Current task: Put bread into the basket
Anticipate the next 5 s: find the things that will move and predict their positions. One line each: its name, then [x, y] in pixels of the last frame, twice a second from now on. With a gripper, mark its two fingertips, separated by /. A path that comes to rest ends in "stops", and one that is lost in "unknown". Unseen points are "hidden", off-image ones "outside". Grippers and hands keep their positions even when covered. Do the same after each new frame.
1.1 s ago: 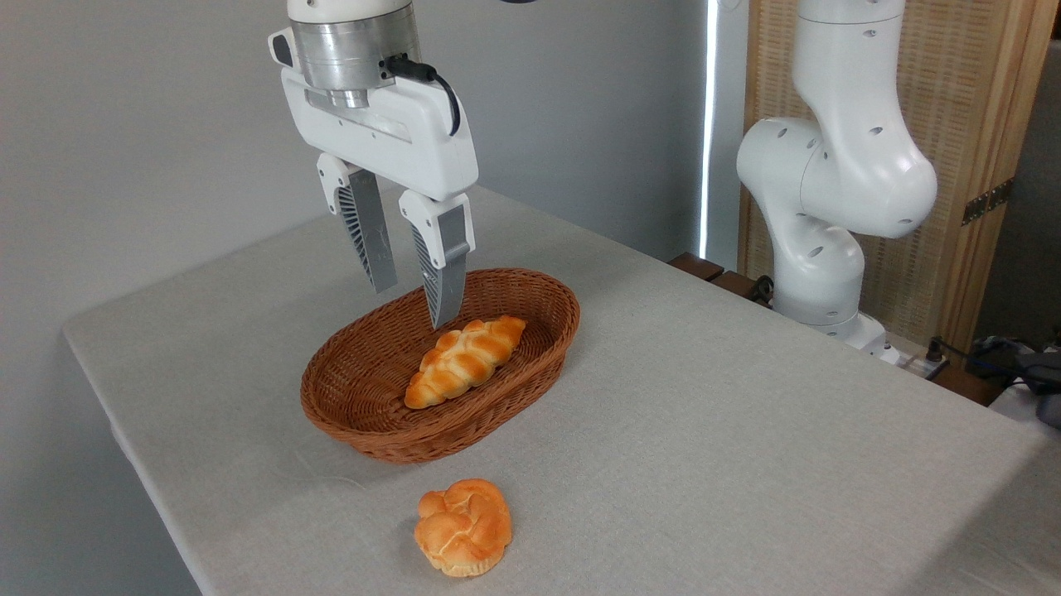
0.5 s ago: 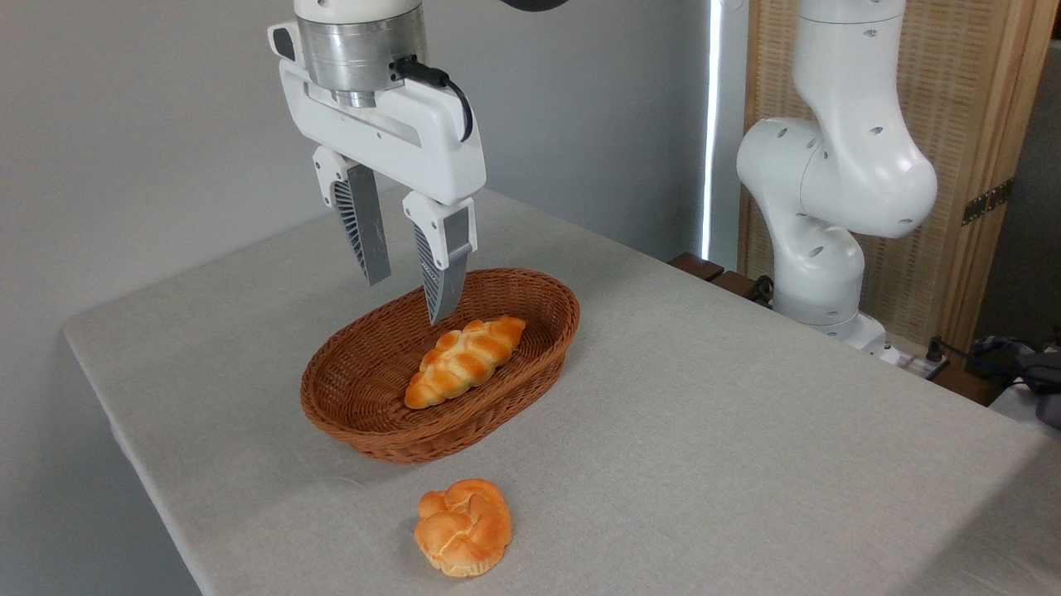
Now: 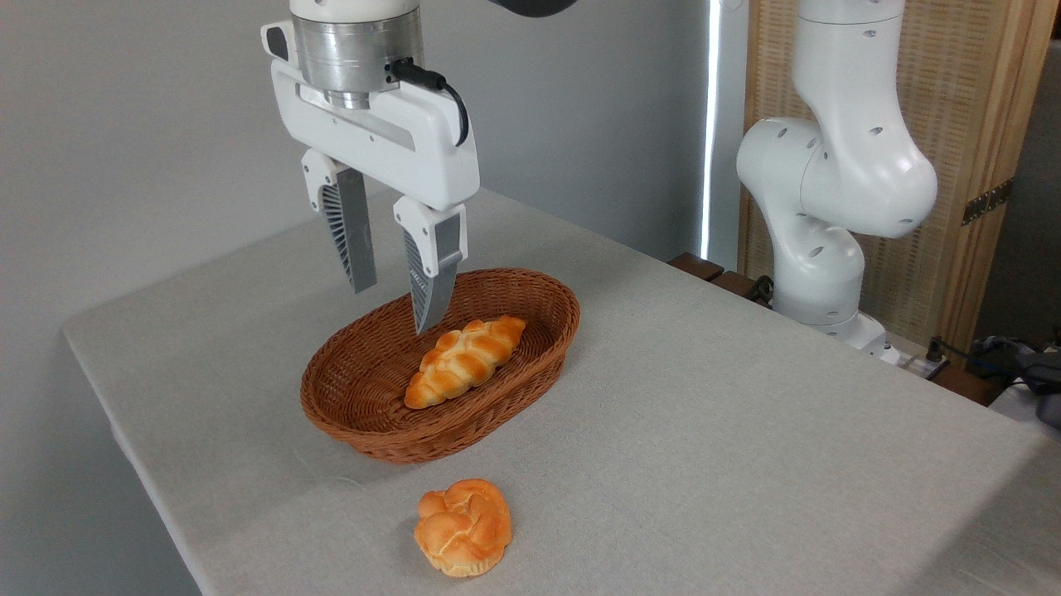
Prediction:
round knotted bread roll: [462, 526] [462, 526] [462, 526] [462, 526] [461, 525] [458, 521] [460, 524] [459, 525] [459, 525] [448, 513] [414, 466]
robot gripper: [365, 290]/[426, 331] [375, 372]/[441, 412] [400, 416]/[466, 454] [426, 459]/[492, 496] [441, 488]/[505, 528] [440, 497]/[500, 543] [443, 502]/[494, 542] [446, 505]/[490, 539] [446, 504]/[488, 537] [437, 491]/[478, 524] [403, 444]/[445, 474]

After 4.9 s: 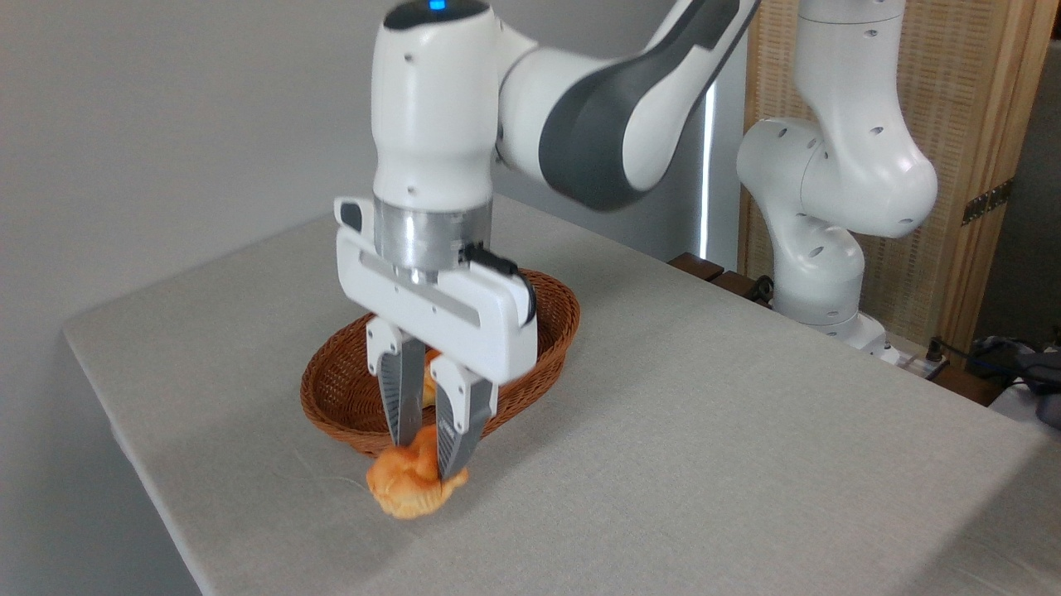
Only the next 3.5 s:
round knotted bread roll: [416, 472] [407, 443] [398, 415] [394, 399] stops
robot gripper: [406, 450]/[448, 480] [392, 417]/[435, 447] [378, 384]/[422, 414] [364, 356]/[413, 387] [351, 334]/[410, 368] [363, 329]/[426, 368] [391, 301]/[451, 339] [395, 296]/[454, 336]

